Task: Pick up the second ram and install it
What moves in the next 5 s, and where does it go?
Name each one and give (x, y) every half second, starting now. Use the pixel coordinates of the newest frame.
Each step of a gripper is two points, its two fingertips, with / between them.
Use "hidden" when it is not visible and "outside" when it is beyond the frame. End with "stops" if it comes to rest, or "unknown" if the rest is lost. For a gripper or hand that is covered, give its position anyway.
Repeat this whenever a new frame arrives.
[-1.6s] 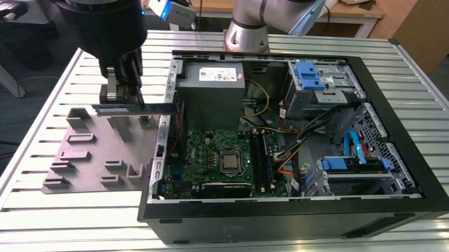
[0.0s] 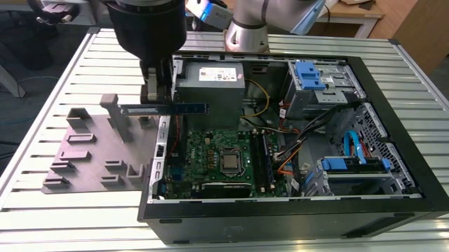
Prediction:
blue RAM stick: (165, 109) (174, 109) (183, 110) (192, 110) (203, 110) (213, 110) (222, 110) (225, 113) (227, 117) (228, 121) (229, 125)
gripper: (164, 109)/(164, 109) (173, 109)/(173, 109) (182, 109)/(182, 109) (192, 109)/(192, 109) (202, 109)/(202, 110) (212, 109)/(212, 110) (222, 110)/(222, 110) (226, 113)/(226, 113) (229, 117)/(229, 117) (230, 121)/(230, 121) (230, 124)/(230, 125)

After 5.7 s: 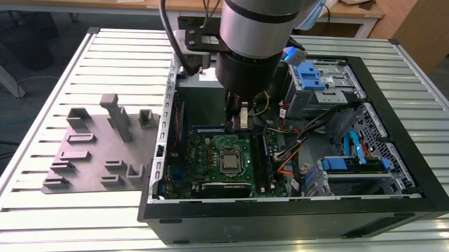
blue RAM stick: (229, 130) (228, 133) (228, 136) (228, 139) (229, 141) (233, 144) (242, 144) stops
gripper: (230, 129)/(230, 129) (230, 132)/(230, 132) (230, 135)/(230, 135) (229, 138)/(229, 138) (229, 140)/(229, 141) (229, 143)/(229, 143) (239, 144)/(239, 144) (242, 144)/(242, 144) stops

